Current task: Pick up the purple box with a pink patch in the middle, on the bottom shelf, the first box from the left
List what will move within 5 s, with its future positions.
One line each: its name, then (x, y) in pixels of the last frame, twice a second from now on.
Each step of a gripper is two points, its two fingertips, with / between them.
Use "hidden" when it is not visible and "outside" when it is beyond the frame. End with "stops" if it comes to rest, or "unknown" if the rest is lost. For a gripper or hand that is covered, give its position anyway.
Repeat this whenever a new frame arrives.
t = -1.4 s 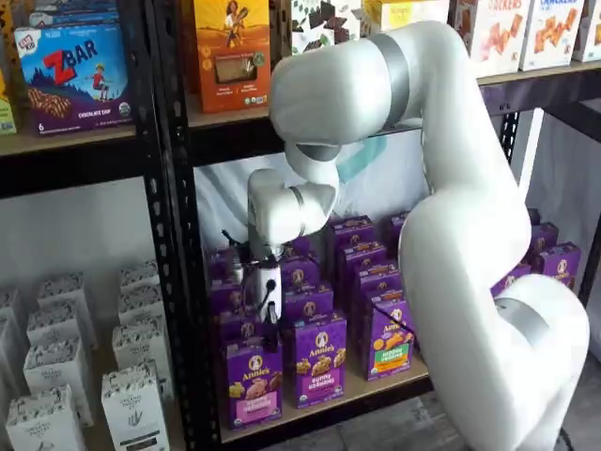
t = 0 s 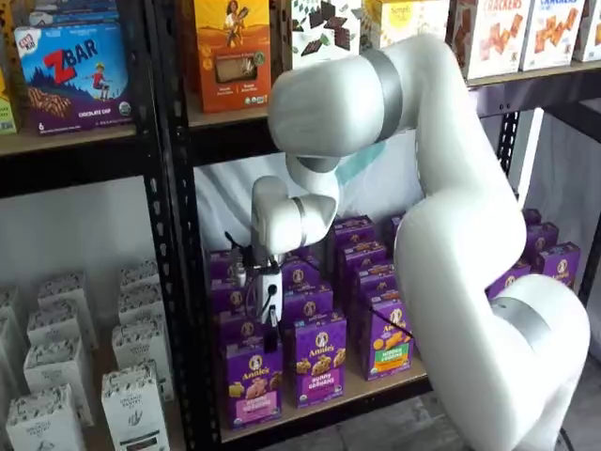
purple box with pink patch: (254, 383) (254, 383) (254, 383) (254, 383) (254, 383) (254, 383) (254, 384) (255, 385) (257, 388) (261, 391) (269, 395)
robot gripper: (270, 352)/(266, 334) (268, 360)/(262, 340) (265, 367)/(260, 347) (264, 374)/(259, 353) (262, 377)/(257, 359) (262, 378)/(259, 366) (263, 376)/(260, 366) (264, 375)/(261, 365) (265, 374)/(262, 365) (269, 374)/(266, 365) (278, 376)/(275, 366)

